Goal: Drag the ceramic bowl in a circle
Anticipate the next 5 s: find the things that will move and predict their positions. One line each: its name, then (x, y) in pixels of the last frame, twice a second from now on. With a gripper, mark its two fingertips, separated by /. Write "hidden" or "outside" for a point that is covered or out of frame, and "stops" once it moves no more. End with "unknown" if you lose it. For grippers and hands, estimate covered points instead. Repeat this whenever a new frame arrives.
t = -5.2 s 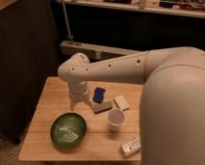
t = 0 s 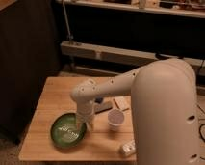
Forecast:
green ceramic bowl: (69, 130) (67, 131) (65, 131) (63, 132) (61, 133) (59, 133) (59, 133) (58, 133) (57, 134) (56, 134) (55, 134)
robot's right gripper: (78, 128)/(93, 128) (82, 129)/(88, 129) (78, 134)/(83, 134) (72, 133)/(81, 132) (71, 131)/(82, 130) (76, 124)/(80, 124) (64, 130)/(81, 127) (61, 132)/(83, 126) (61, 133)/(84, 127) (62, 134)/(84, 129) (69, 133)/(78, 131)

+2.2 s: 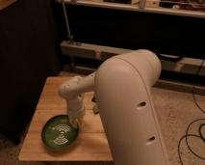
green ceramic bowl: (60, 133) (59, 133) (58, 133) (57, 133) (56, 134) (56, 134) (55, 134) (56, 135) (56, 135) stops
robot's right gripper: (75, 126)/(81, 126) (73, 127)/(81, 125) (61, 131)/(83, 126) (61, 132)/(83, 126) (61, 134)/(84, 128) (64, 135)/(81, 130) (71, 133)/(74, 132) (77, 124)/(78, 124) (78, 118)/(79, 117) (83, 117)/(84, 117) (80, 122)/(81, 122)

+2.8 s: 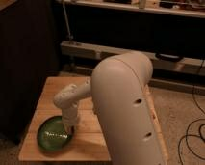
green ceramic bowl: (55, 134) (56, 134) (56, 135) (57, 136) (57, 136) (57, 137) (58, 138) (58, 138) (59, 139) stops
robot's right gripper: (69, 133)/(78, 131) (74, 129)/(76, 129) (78, 120)/(79, 120) (82, 115)/(83, 115) (83, 120)/(84, 120) (76, 123)/(77, 123) (82, 116)/(83, 115) (84, 117)/(86, 117) (84, 123)/(85, 122) (80, 130)/(81, 129) (76, 132)/(77, 131)

